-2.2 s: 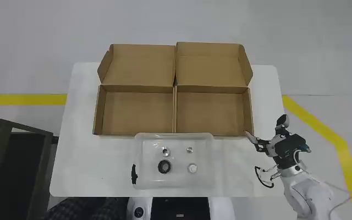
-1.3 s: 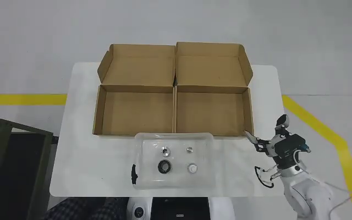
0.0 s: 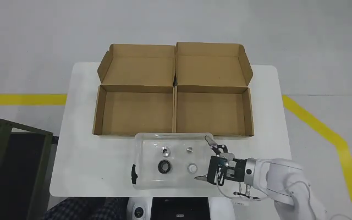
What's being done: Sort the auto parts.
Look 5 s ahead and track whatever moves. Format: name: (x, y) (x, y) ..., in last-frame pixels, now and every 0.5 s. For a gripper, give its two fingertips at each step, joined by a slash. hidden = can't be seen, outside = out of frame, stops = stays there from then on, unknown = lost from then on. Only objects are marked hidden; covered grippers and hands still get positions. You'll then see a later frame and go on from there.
white plastic bottle: (193, 168) (193, 168) (193, 168) hidden hidden (189, 168) (195, 149) (203, 128) (210, 117) (200, 114) (192, 108)
robot's right gripper: (195, 180)/(204, 138) (192, 183)/(197, 142) (192, 181)/(195, 146) (190, 181)/(191, 155) (188, 177)/(189, 161) (184, 175)/(184, 163) (186, 156)/(189, 143) (198, 132)/(202, 119) (206, 120)/(211, 108) (192, 121)/(198, 109) (186, 109)/(192, 100)

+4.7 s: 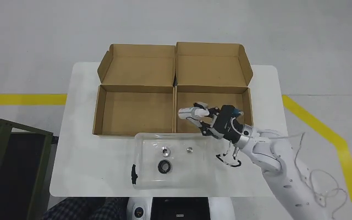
white plastic bottle: (193, 113) (191, 104) (189, 100) stops
robot's right gripper: (187, 117)/(192, 107) (186, 105)/(192, 97) (184, 100)/(190, 92) (181, 104)/(189, 92) (179, 112)/(198, 83) (179, 145)/(192, 107) (180, 171)/(187, 131) (183, 173)/(189, 135) (184, 171)/(190, 139) (185, 164)/(189, 143) (186, 154)/(187, 148)

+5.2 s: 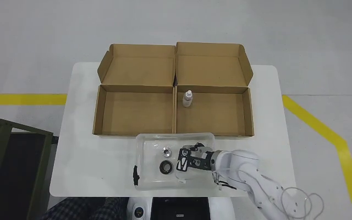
small silver-topped part: hidden (180, 149) (173, 145) (171, 137) (171, 131) (173, 129) (183, 117) (194, 111) hidden hidden hidden
robot's right gripper: (184, 154)/(185, 149) (176, 152)/(177, 147) (170, 148)/(171, 142) (166, 138)/(168, 131) (167, 134)/(170, 127) (168, 134)/(170, 127) (176, 119)/(178, 113) (190, 110)/(193, 106) (196, 104)/(199, 100) (196, 106)/(198, 102) (192, 111)/(204, 91)

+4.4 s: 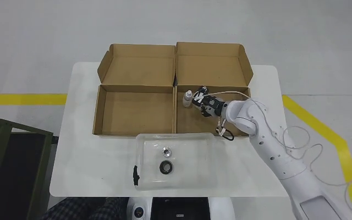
robot's right gripper: (196, 106)/(199, 102) (192, 111)/(203, 93) (189, 116)/(202, 91) (174, 146)/(184, 115) (162, 167)/(164, 143) (168, 162)/(170, 140) (170, 160)/(172, 140) (167, 160)/(168, 141) (163, 161)/(164, 143) (162, 157)/(163, 147) (156, 157)/(156, 146)

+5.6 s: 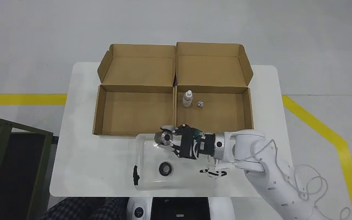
hollow metal cylinder: (163, 138) (176, 129) (178, 129) (168, 129) (159, 125) hidden hidden hidden hidden hidden hidden
robot's right gripper: (158, 144)/(160, 131) (170, 135)/(173, 122) (172, 134)/(175, 121) (162, 135)/(166, 123) (153, 127)/(156, 117) (149, 118)/(152, 109) (150, 111)/(154, 102) (152, 107)/(156, 98) (152, 108)/(157, 97) (144, 113)/(153, 89) (137, 131)/(146, 100)

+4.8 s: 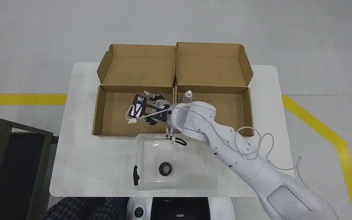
black bearing ring: (166, 169) (166, 169) (166, 169) (166, 169) (166, 169) (165, 169) (161, 170) (158, 167) (158, 160) (162, 152) (167, 144)
robot's right gripper: (138, 121)/(148, 93) (139, 152)/(145, 116) (150, 178)/(152, 140) (164, 188)/(163, 152) (166, 181)/(166, 153) (164, 182)/(163, 157) (161, 177)/(160, 162) (157, 176)/(156, 160) (155, 169)/(156, 153) (157, 162)/(159, 145) (161, 153)/(165, 137)

